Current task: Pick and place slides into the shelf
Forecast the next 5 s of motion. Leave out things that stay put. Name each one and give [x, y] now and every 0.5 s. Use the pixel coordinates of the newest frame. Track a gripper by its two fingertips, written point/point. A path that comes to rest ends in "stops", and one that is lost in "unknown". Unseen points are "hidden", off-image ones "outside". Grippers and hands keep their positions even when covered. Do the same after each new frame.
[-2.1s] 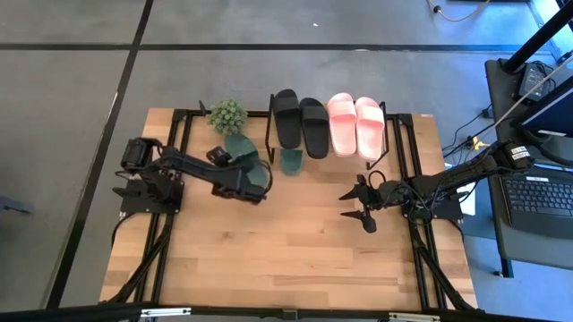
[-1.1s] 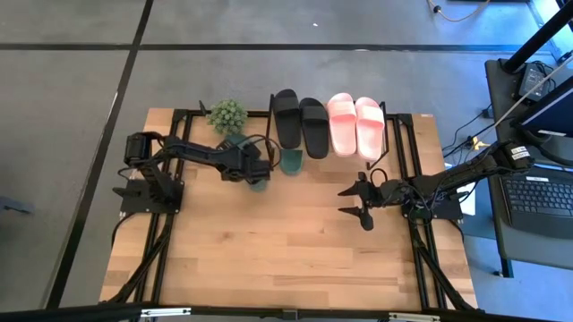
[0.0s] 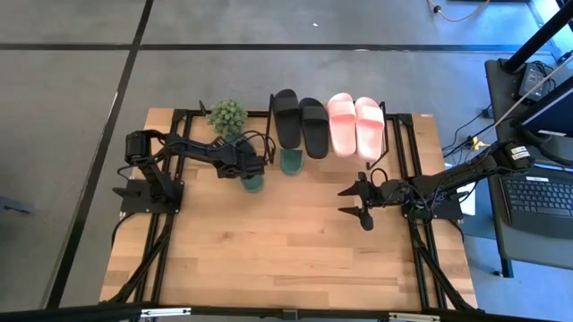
green slide sandal: [244, 163] [244, 167] [256, 201] [276, 221] [301, 213] [313, 197] [312, 190] [312, 185] [312, 183] [313, 185] [313, 188]
robot's left gripper: [231, 149]/[238, 155] [236, 155]/[236, 155] [243, 186]/[243, 187] [280, 199]/[280, 199] [307, 195]/[307, 195] [313, 179]/[313, 179] [311, 170]/[312, 172] [309, 163]/[310, 165] [310, 165]/[312, 168] [309, 164]/[313, 170] [311, 168]/[313, 175]
robot's right gripper: [338, 209]/[338, 196] [338, 209]/[338, 196] [342, 221]/[339, 208] stops

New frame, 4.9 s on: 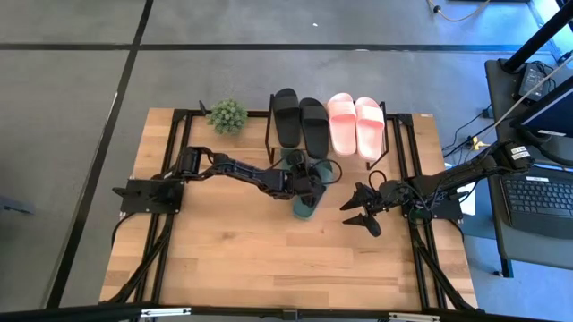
green slide sandal: [313, 188] [313, 188] [313, 188] [313, 188] [317, 181] [320, 175] [321, 174] stops
robot's left gripper: [311, 168]/[313, 175] [311, 167]/[314, 176] [314, 169]/[318, 184] [286, 209]/[282, 225] [294, 217]/[289, 232] [309, 207]/[305, 223] [305, 202]/[301, 217] [301, 194]/[296, 211] [276, 174]/[277, 192] [265, 169]/[269, 185] [264, 170]/[268, 185]
robot's right gripper: [343, 222]/[341, 211] [343, 222]/[341, 211] [343, 222]/[341, 211] [343, 222]/[341, 211] [343, 223]/[341, 211] [343, 223]/[341, 211] [344, 224]/[341, 212] [343, 227]/[339, 214] [326, 228]/[324, 214] [317, 224]/[317, 212] [317, 212]/[318, 200]

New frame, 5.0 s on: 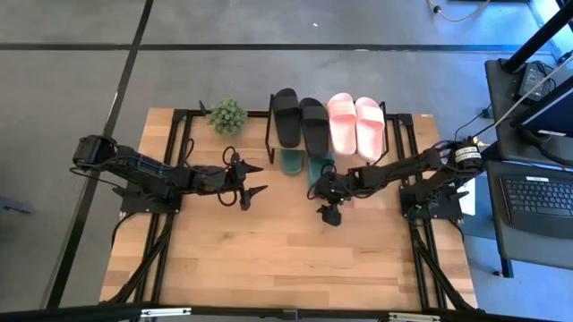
green slide sandal: [321, 169] [320, 154] [319, 151] [318, 149] stops
robot's left gripper: [264, 170]/[268, 185] [264, 170]/[268, 185] [264, 170]/[268, 186] [264, 170]/[268, 186] [264, 166]/[269, 181] [248, 151]/[254, 166] [232, 149]/[239, 163] [225, 149]/[232, 163] [222, 146]/[230, 159] [217, 146]/[225, 159] [215, 148]/[223, 160]
robot's right gripper: [317, 212]/[318, 200] [316, 198]/[319, 186] [314, 190]/[317, 178] [312, 193]/[315, 181] [314, 199]/[314, 186] [336, 191]/[336, 176] [345, 196]/[343, 182] [350, 198]/[347, 185] [355, 197]/[354, 183] [361, 192]/[359, 178] [361, 192]/[359, 178]

